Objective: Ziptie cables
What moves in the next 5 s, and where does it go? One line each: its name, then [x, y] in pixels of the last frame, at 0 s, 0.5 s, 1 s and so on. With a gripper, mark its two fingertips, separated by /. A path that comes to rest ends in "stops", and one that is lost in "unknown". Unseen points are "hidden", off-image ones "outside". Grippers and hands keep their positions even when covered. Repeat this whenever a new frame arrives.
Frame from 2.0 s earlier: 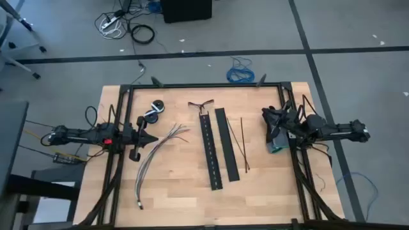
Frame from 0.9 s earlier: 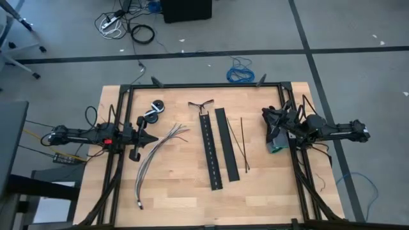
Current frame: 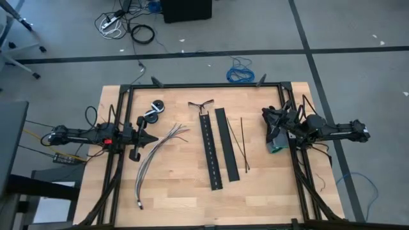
robot's left gripper: [158, 140]/[158, 140] [158, 140]/[158, 140] [158, 140]/[158, 140] [158, 140]/[158, 140] [150, 130]/[150, 130] [156, 119]/[156, 119] [176, 118]/[178, 126] [185, 127]/[186, 136] [190, 125]/[192, 134] stops
robot's right gripper: [263, 108]/[263, 108] [263, 108]/[263, 108] [263, 108]/[263, 108] [264, 107]/[264, 107] [267, 106]/[267, 106] [240, 103]/[240, 103] [220, 117]/[221, 112] [228, 124]/[230, 116] [239, 129]/[244, 124] [243, 153]/[248, 148] [242, 169]/[247, 164]

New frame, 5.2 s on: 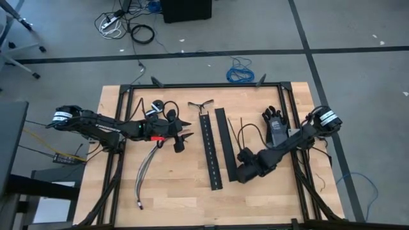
black zip tie: [243, 145] [236, 146] [230, 142] [222, 135] [225, 131] [241, 133] [242, 139] [242, 142] stops
black zip tie: [238, 144] [235, 144] [229, 141] [220, 134] [224, 131] [241, 136] [237, 137] [233, 135] stops
robot's left gripper: [191, 125]/[194, 133] [191, 125]/[194, 133] [192, 123]/[195, 131] [198, 132]/[198, 140] stops
robot's right gripper: [242, 169]/[247, 165] [245, 166]/[245, 166] [240, 157]/[240, 157] [231, 147]/[231, 147] [247, 144]/[247, 144] [251, 151]/[252, 151] [249, 151]/[251, 149] [247, 155]/[248, 154] [250, 158]/[255, 154] [250, 158]/[254, 155] [250, 160]/[250, 160]

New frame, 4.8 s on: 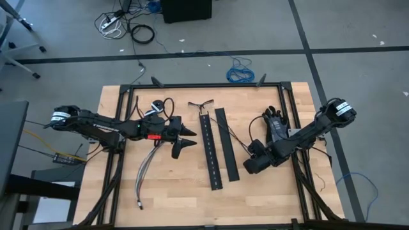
black zip tie: [242, 144] [241, 143] [240, 143] [240, 143] [240, 142] [240, 137] [207, 134] [200, 134] stops
robot's left gripper: [197, 135]/[197, 143] [197, 134]/[197, 142] [197, 134]/[197, 142] [197, 135]/[197, 143] [197, 135]/[197, 143] [197, 135]/[197, 143] [201, 135]/[199, 144] [200, 133]/[199, 142] [199, 128]/[198, 138] [193, 120]/[192, 131] [192, 118]/[192, 129]
robot's right gripper: [253, 160]/[253, 159] [241, 158]/[241, 158] [235, 154]/[237, 152] [235, 152]/[238, 147] [235, 150]/[235, 150] [241, 134]/[241, 134] [210, 140]/[210, 140] [203, 142]/[203, 142] stops

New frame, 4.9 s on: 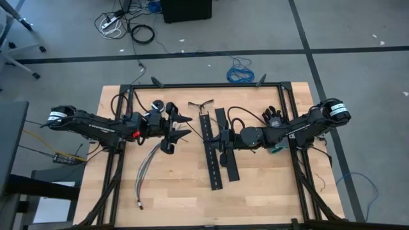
black zip tie: [199, 135] [200, 135] [200, 134] [197, 132] [197, 125] [197, 121] [201, 121] [204, 121] [203, 125] [205, 125] [206, 127]
robot's left gripper: [192, 119]/[191, 130] [192, 120]/[192, 126] [192, 125]/[192, 125] [194, 130]/[194, 130] [195, 134]/[195, 134] [197, 135]/[197, 135] [206, 136]/[206, 136] [206, 135]/[206, 135] [206, 138]/[206, 138] [207, 141]/[207, 141] [206, 146]/[206, 146]
robot's right gripper: [204, 142]/[204, 142] [204, 142]/[204, 142] [203, 143]/[204, 141] [203, 137]/[204, 127] [201, 128]/[203, 125] [201, 124]/[203, 123] [201, 125]/[203, 124] [201, 128]/[202, 128] [201, 124]/[203, 123] stops

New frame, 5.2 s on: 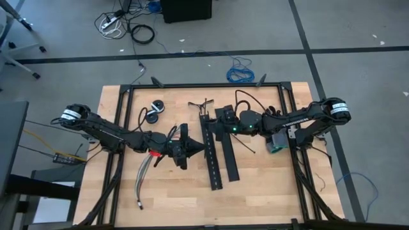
black zip tie: [206, 128] [205, 128] [205, 130] [204, 132] [204, 133] [205, 134] [206, 142] [204, 150] [203, 159] stops
robot's left gripper: [206, 147]/[206, 147] [206, 148]/[206, 148] [205, 152]/[205, 152] [205, 155]/[205, 155] [205, 157]/[205, 157] [205, 156]/[205, 156] [203, 161]/[203, 161] [198, 164]/[198, 164] [201, 169]/[201, 169] [198, 165]/[198, 165] [198, 166]/[198, 166]
robot's right gripper: [202, 123]/[203, 121] [202, 122]/[203, 120] [202, 121]/[203, 118] [202, 121]/[203, 118] [202, 121]/[203, 118] [203, 119]/[203, 119] [202, 132]/[202, 132] [205, 142]/[205, 142] [202, 146]/[202, 146] stops

